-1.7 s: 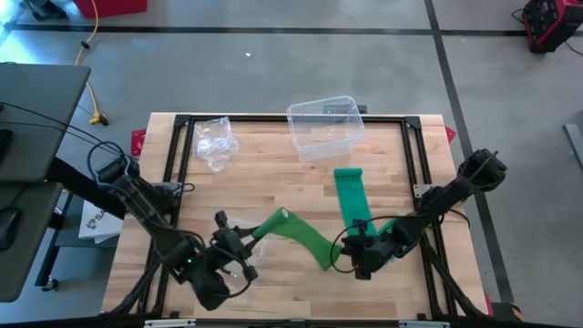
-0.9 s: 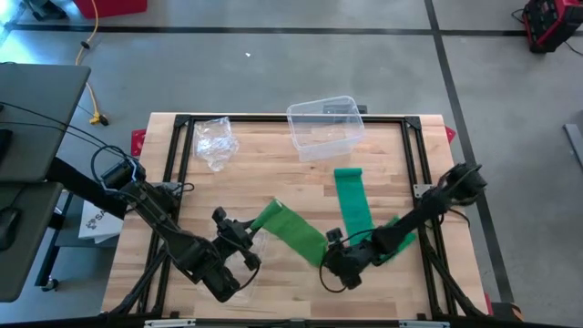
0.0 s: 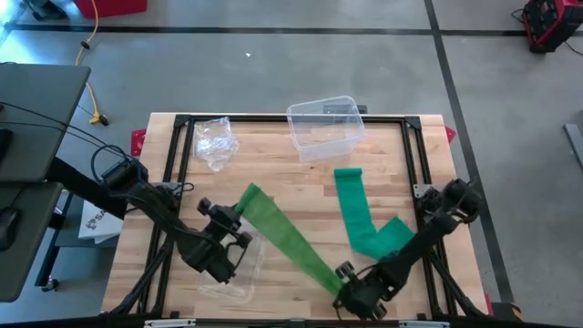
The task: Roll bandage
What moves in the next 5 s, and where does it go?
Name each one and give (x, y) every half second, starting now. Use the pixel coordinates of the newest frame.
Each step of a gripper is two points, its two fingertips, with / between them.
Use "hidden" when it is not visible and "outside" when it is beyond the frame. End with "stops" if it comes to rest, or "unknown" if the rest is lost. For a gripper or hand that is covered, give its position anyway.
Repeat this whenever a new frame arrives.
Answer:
light green bandage: (285, 235) (282, 235) (280, 235) (279, 235) (278, 235) (272, 232) (273, 227) (276, 223) (281, 223) (288, 231) (289, 250)
robot's left gripper: (241, 203)/(243, 205) (239, 223)/(241, 225) (239, 225)/(241, 227) (242, 226)/(244, 229) (242, 226)/(244, 229) (226, 226)/(228, 228) (239, 231)/(241, 233) (243, 231)/(245, 233) (252, 234)/(253, 236) (268, 248)/(271, 252) (268, 274)/(269, 279)
robot's right gripper: (348, 298)/(348, 298) (333, 256)/(332, 256) (341, 261)/(339, 251) (329, 252)/(333, 242) (332, 241)/(333, 240) (349, 244)/(349, 244) (328, 226)/(328, 226) (333, 193)/(337, 185) (319, 226)/(322, 214) (301, 256)/(301, 243) (301, 288)/(298, 273)

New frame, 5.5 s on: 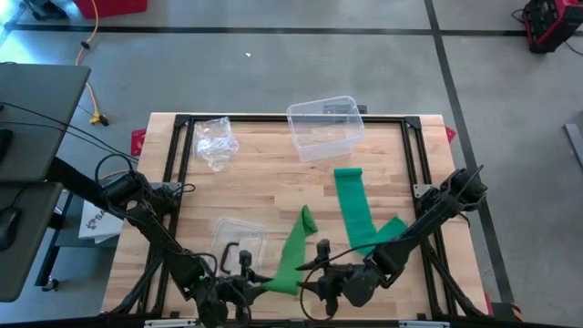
light green bandage: (291, 255) (291, 256) (292, 257) (292, 258) (293, 257) (294, 255) (295, 254) (296, 248) (298, 244) (312, 260) (320, 268)
robot's left gripper: (274, 281)/(274, 286) (276, 282)/(276, 286) (276, 282)/(276, 287) (276, 284)/(276, 288) (282, 279)/(282, 287) (274, 268)/(273, 285) (263, 258)/(263, 274) (262, 246)/(260, 264) (277, 249)/(276, 268) (279, 262)/(278, 278) (286, 285)/(287, 296)
robot's right gripper: (298, 283)/(296, 269) (301, 287)/(297, 276) (302, 290)/(298, 279) (298, 284)/(294, 273) (295, 283)/(293, 276) (298, 266)/(298, 266) (307, 259)/(307, 259) (312, 248)/(313, 248) (313, 241)/(313, 241) (325, 255)/(325, 255) (333, 260)/(333, 260)

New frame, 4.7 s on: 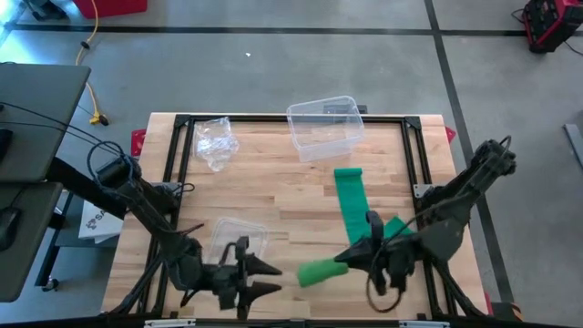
light green bandage: (321, 272) (319, 266) (317, 261) (315, 255) (315, 252) (314, 250) (315, 254) (312, 258) (301, 251) (291, 227) (288, 230)
robot's left gripper: (281, 276)/(281, 289) (295, 282)/(296, 294) (295, 273)/(298, 286) (295, 266)/(298, 278) (296, 261)/(299, 274) (299, 247)/(303, 259) (301, 244)/(304, 252) (296, 258)/(296, 258) (286, 249)/(286, 249) (276, 208)/(276, 208) (269, 204)/(269, 204)
robot's right gripper: (336, 263)/(336, 263) (332, 259)/(332, 259) (329, 248)/(329, 248) (329, 246)/(329, 245) (329, 245)/(329, 245) (329, 242)/(329, 242) (326, 249)/(326, 249) (325, 241)/(324, 239) (329, 225)/(332, 208) (329, 264)/(326, 249) (307, 276)/(301, 264)

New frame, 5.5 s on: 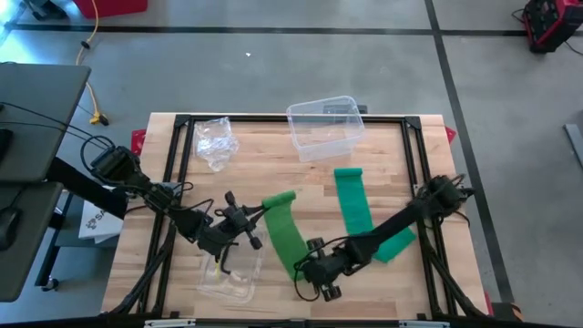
light green bandage: (285, 232) (297, 239) (309, 246) (314, 244) (314, 235) (293, 259) (285, 253) (289, 248) (289, 246) (295, 246) (300, 248)
robot's left gripper: (269, 206)/(269, 206) (280, 240)/(280, 240) (277, 225)/(278, 225) (282, 224)/(282, 225) (275, 260)/(275, 260) (262, 301)/(262, 301) (268, 246)/(268, 247) (271, 248)/(271, 249) (271, 249)/(272, 249) (280, 247)/(280, 247) (290, 242)/(290, 242)
robot's right gripper: (310, 277)/(310, 276) (317, 238)/(317, 238) (340, 269)/(340, 269) (359, 252)/(359, 252) (358, 184)/(358, 184) (318, 218)/(318, 218) (311, 268)/(311, 268) (302, 262)/(302, 257) (320, 257)/(315, 241) (331, 293)/(322, 280) (329, 301)/(321, 286)

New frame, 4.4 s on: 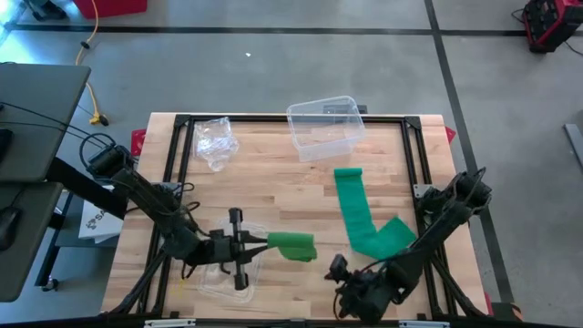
light green bandage: (293, 244) (300, 255) (301, 219) (299, 214) (298, 213) (303, 237) (297, 255) (291, 245) (294, 255) (296, 265) (298, 278)
robot's left gripper: (276, 243)/(276, 244) (286, 254)/(286, 255) (296, 204)/(296, 205) (295, 199)/(296, 200) (294, 198)/(295, 198) (289, 210)/(289, 211) (282, 255)/(282, 256) (271, 249)/(271, 249) (274, 305)/(274, 306) (278, 283)/(278, 284) (284, 281)/(284, 282)
robot's right gripper: (334, 289)/(324, 277) (332, 306)/(323, 291) (317, 282)/(309, 267) (306, 257)/(301, 242) (302, 246)/(299, 240) (315, 278)/(315, 278) (316, 245)/(316, 245) (315, 234)/(315, 234) (318, 208)/(318, 208) (296, 253)/(296, 253) (307, 261)/(307, 248)

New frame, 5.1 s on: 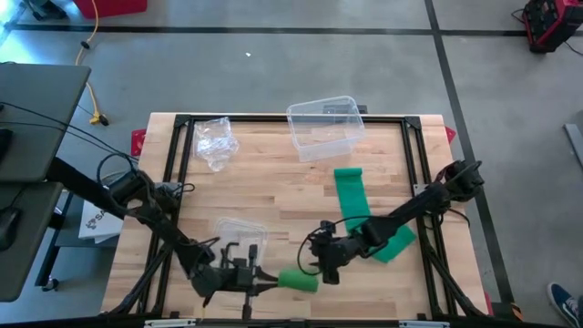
light green bandage: (298, 281) (302, 279) (307, 242) (304, 241) (305, 251) (303, 266) (300, 256) (298, 246) (295, 249) (292, 255) (297, 260)
robot's left gripper: (283, 284)/(283, 285) (290, 272)/(290, 273) (301, 236)/(301, 237) (296, 233)/(297, 233) (292, 247)/(292, 247) (288, 277)/(288, 278) (290, 247)/(290, 248) (285, 230)/(285, 230) (273, 215)/(273, 215) (279, 253)/(279, 253) (278, 273)/(278, 273)
robot's right gripper: (310, 264)/(310, 251) (335, 291)/(332, 276) (319, 276)/(317, 261) (304, 271)/(303, 262) (309, 274)/(309, 274) (310, 246)/(310, 246) (325, 300)/(325, 300) (318, 303)/(318, 303) outside (316, 264)/(316, 264) (300, 252)/(300, 252)

